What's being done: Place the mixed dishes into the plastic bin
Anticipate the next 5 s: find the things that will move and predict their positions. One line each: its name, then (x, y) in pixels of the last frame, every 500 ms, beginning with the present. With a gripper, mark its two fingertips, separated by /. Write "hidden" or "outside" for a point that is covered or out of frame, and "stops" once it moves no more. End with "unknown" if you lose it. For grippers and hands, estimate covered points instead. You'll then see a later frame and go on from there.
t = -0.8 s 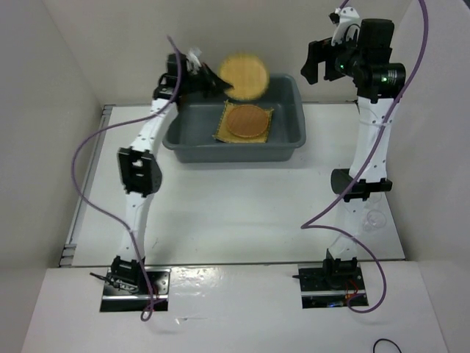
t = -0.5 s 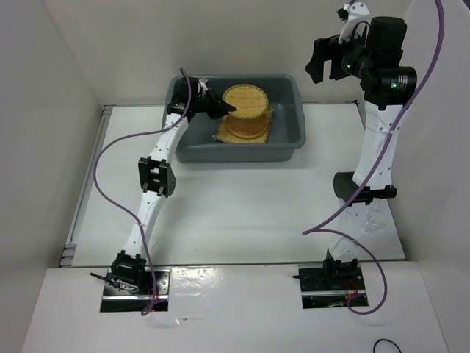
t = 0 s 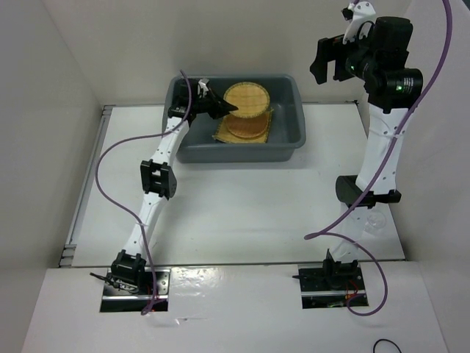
round yellow woven plate: (247, 99) (246, 113) (245, 120) stops
robot's left gripper: (237, 109)/(237, 109) (239, 123)/(239, 121) (232, 128)/(239, 112) (215, 117)/(226, 99) (198, 86)/(224, 76) (176, 169)/(201, 164) (160, 169)/(185, 160) (158, 175)/(183, 165) (146, 181)/(170, 170) (132, 186)/(157, 176) (135, 196)/(160, 186)
robot's right gripper: (311, 67)/(339, 58) (311, 69)/(340, 60) (311, 70)/(339, 62) (310, 70)/(338, 62) (347, 161)/(371, 147) (345, 205)/(368, 194) (350, 205)/(373, 198) (361, 195)/(362, 194) (285, 78)/(287, 76) (221, 113)/(222, 112) (189, 140)/(190, 138)

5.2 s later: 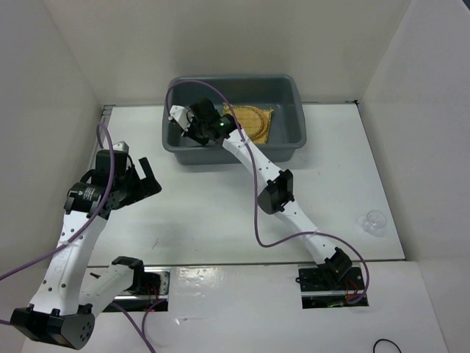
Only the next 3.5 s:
robot's left gripper: (134, 197)/(159, 187) (133, 197)/(158, 186) (128, 196)/(153, 184) (124, 196)/(148, 182) (124, 196)/(148, 183) (128, 197)/(151, 184) stops
robot's right gripper: (194, 140)/(195, 138) (198, 148)/(202, 141) (217, 94)/(226, 83) (282, 110)/(299, 100) (339, 195)/(361, 187) (348, 215)/(370, 208) (351, 217)/(374, 211) (356, 230)/(378, 227)

